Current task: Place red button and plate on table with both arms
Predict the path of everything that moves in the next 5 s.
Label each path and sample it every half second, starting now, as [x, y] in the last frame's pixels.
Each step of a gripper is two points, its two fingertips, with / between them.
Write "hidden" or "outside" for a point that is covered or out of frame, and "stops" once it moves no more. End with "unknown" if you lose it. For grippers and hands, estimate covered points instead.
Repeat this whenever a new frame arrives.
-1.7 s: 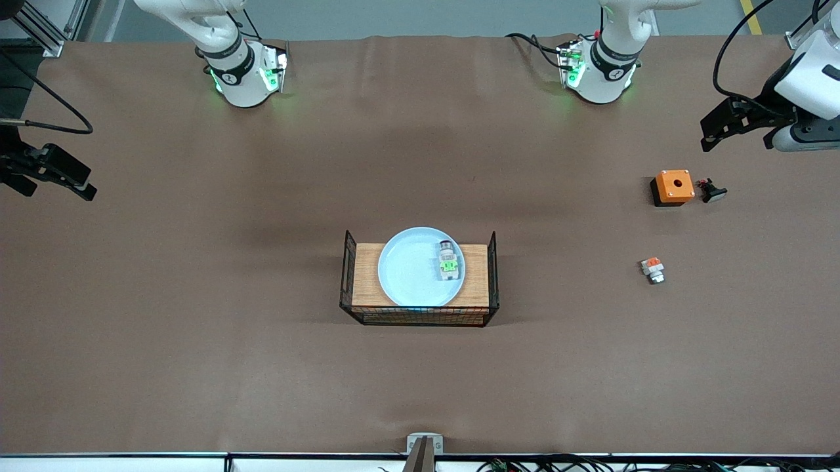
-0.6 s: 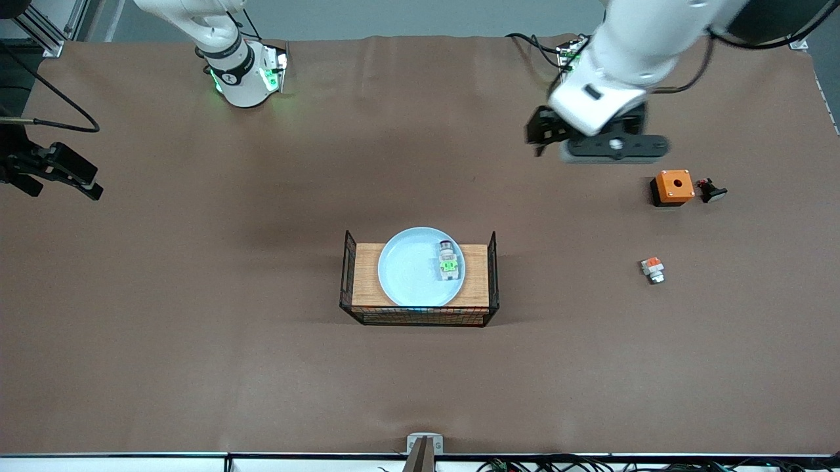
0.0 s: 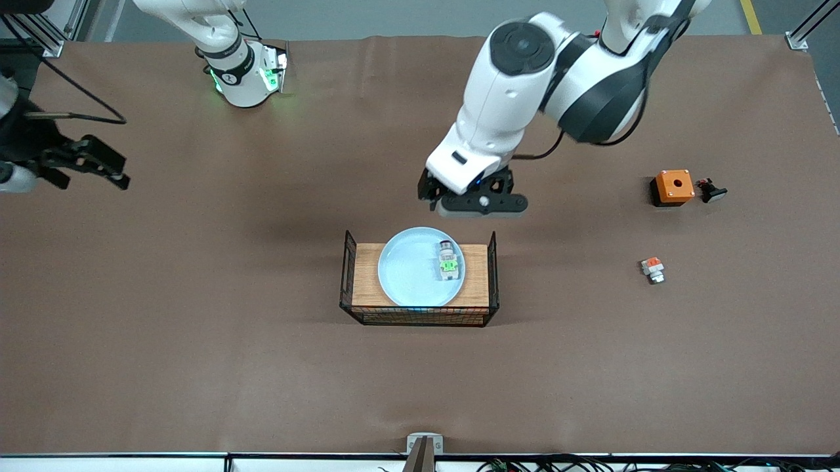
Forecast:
white and green button switch: [448, 260] hidden hidden hidden hidden hidden hidden [625, 244] [647, 254] [677, 267] [701, 278]
robot's left gripper: [431, 209]/[478, 210] [426, 246]/[464, 244] [432, 266]/[465, 264] [429, 265]/[459, 264] [428, 267]/[455, 266] [433, 268]/[451, 267] [454, 243]/[474, 241] [574, 238]/[597, 232] [668, 258]/[688, 252] [691, 277]/[707, 274] [693, 284]/[709, 282]
robot's right gripper: [71, 184]/[127, 184] [119, 164]/[172, 170] [139, 161]/[189, 171] [167, 159]/[215, 173] [214, 147]/[260, 162] [255, 144]/[300, 162] [294, 150]/[331, 174] [369, 167]/[388, 201] [396, 196]/[409, 230] [399, 210]/[409, 238] [403, 221]/[412, 247]

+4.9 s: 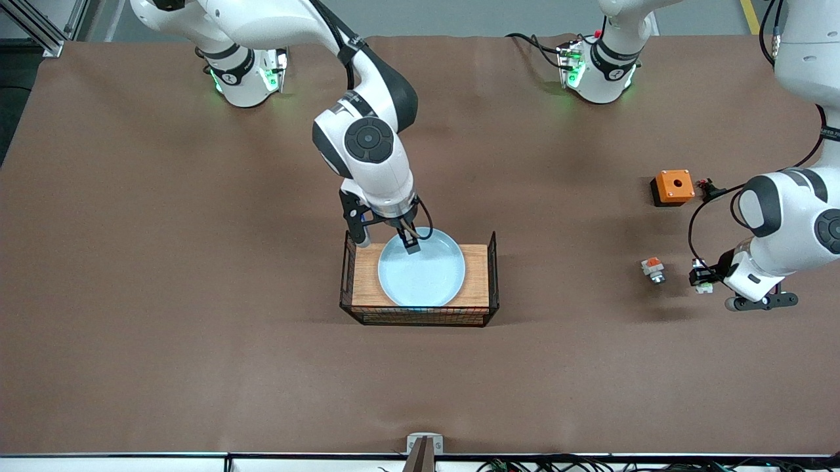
light blue plate: [421, 266] [423, 267] [425, 269] [427, 270] [385, 247] [343, 224] [294, 208] [202, 249] [177, 274] [188, 287] [192, 288]
white and green button switch: [702, 278] [696, 278] [690, 279] stops
robot's left gripper: [694, 283]/[709, 281] [684, 289]/[706, 287] [740, 276]/[784, 271] [795, 231]/outside [792, 191]/outside [756, 164]/[814, 155] [747, 154]/[804, 145] stops
robot's right gripper: [403, 220]/[413, 247] [406, 228]/[412, 246] [410, 235]/[412, 241] [413, 237]/[413, 238] [410, 225]/[410, 226] [379, 176]/[380, 178] [253, 177]/[254, 178] [158, 234]/[160, 234] [136, 268]/[138, 269] [150, 284]/[152, 284] [151, 284]/[153, 284]

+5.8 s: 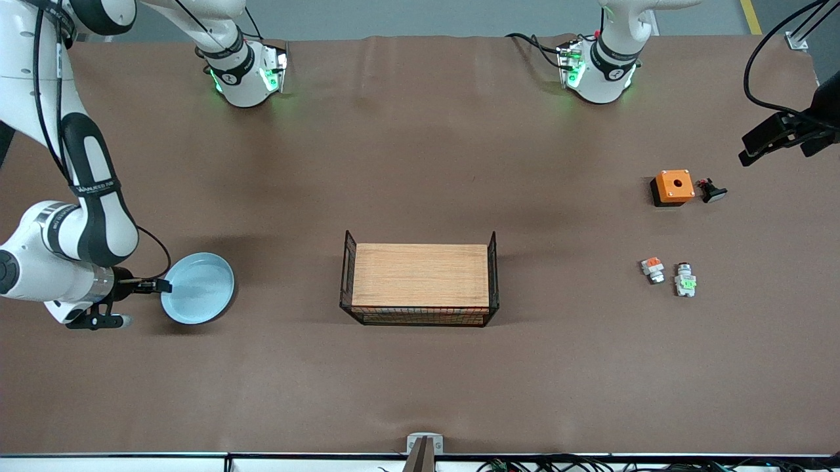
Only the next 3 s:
robot's left gripper: [744, 162]/[801, 153] [743, 164]/[799, 155] [744, 164]/[801, 155] [743, 165]/[799, 156] [725, 168]/[780, 158] stops
robot's right gripper: [146, 288]/[166, 288] [124, 272]/[160, 272] [128, 237]/[169, 240] [99, 201]/[147, 203] [73, 192]/[124, 195] [52, 190]/[106, 194] [57, 184]/[111, 187]

